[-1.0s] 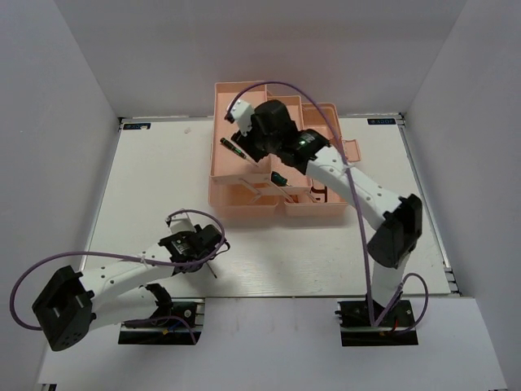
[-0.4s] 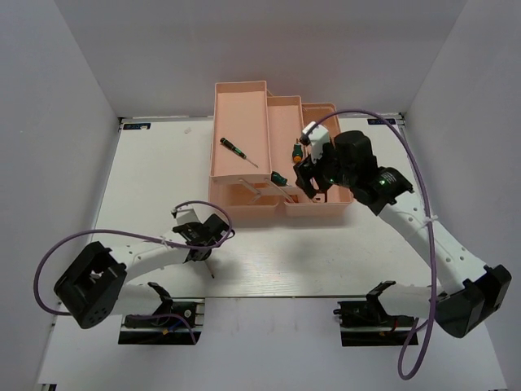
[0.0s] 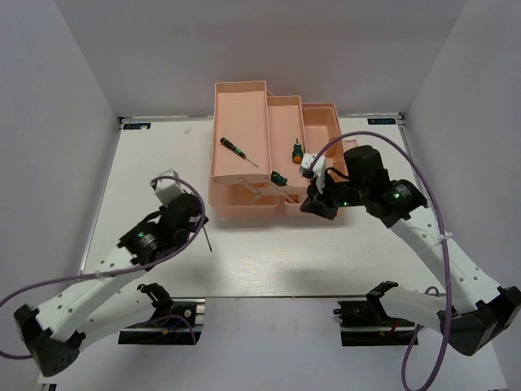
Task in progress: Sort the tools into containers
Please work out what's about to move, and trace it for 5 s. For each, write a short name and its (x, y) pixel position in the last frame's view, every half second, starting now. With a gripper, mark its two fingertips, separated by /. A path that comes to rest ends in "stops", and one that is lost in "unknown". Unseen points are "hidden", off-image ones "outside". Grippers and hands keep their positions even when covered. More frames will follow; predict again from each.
pink cantilever toolbox: (279, 153) (279, 153) (279, 153) (279, 153) (279, 153) (282, 155) (289, 158) (297, 158) (300, 157) (301, 157) (308, 152)
purple-handled screwdriver: (203, 229) (240, 161) (243, 150) (243, 144) (243, 144) (252, 143) (285, 140) (309, 139) (317, 139) hidden (338, 138)
slim green and black screwdriver: (238, 152) (238, 152) (238, 152) (236, 152) (236, 152) (246, 150) (280, 146) (302, 142) (309, 141) hidden (326, 141)
stubby green and orange screwdriver: (297, 152) (297, 152) (297, 152) (297, 152) (297, 152) (303, 151) (319, 155) (330, 155) hidden hidden hidden
stubby green screwdriver: (280, 179) (280, 179) (280, 179) hidden (280, 179) hidden hidden (335, 173) hidden hidden hidden
dark hex key: (324, 182) (324, 182) (324, 182) (324, 182) (324, 182) (328, 183) hidden hidden hidden (339, 200) (343, 198)
robot's left gripper: (198, 209)/(199, 209) (239, 140)/(241, 140) (227, 117)/(248, 115) (181, 148)/(181, 148) (169, 231)/(182, 223) (197, 250)/(208, 244) (227, 227)/(233, 222) (243, 199)/(246, 194) (247, 193)/(250, 189) (249, 188)/(251, 184) (254, 166)/(256, 163)
robot's right gripper: (300, 208)/(301, 207) (299, 238)/(301, 227) (291, 249)/(292, 226) (248, 228)/(247, 210) (231, 213)/(231, 208) (237, 212)/(237, 211) (247, 202)/(247, 201) (256, 221)/(258, 209) (260, 226)/(269, 200) (304, 145)/(304, 145) (393, 175)/(393, 175)

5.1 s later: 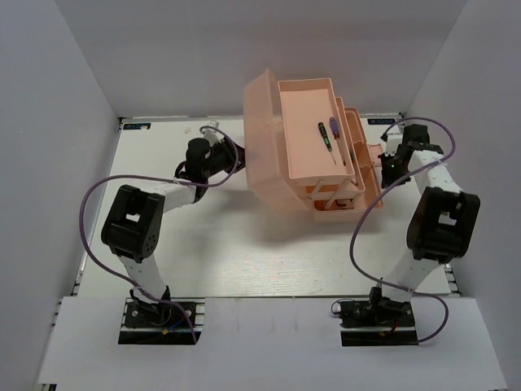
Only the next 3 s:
pink cantilever toolbox: (310, 151) (329, 150) (336, 156) (334, 155) (327, 155) (324, 155) (319, 155)
purple-handled screwdriver: (338, 138) (353, 147) (357, 152) (354, 151) (348, 148) (343, 149) (335, 151)
slim green and black screwdriver: (326, 141) (344, 150) (353, 157) (350, 156) (344, 154) (339, 154) (331, 155)
robot's left gripper: (255, 159)/(258, 156) (294, 134)/(296, 133) (274, 138)/(281, 137) (264, 202)/(272, 202) (250, 207)/(259, 209) (243, 213)/(253, 215) (229, 215)/(248, 218)
robot's right gripper: (383, 187)/(383, 187) (364, 190)/(364, 190) (382, 179)/(382, 179) (366, 147)/(366, 147) (361, 147)/(361, 147) (360, 187)/(360, 187) (363, 190)/(389, 186)

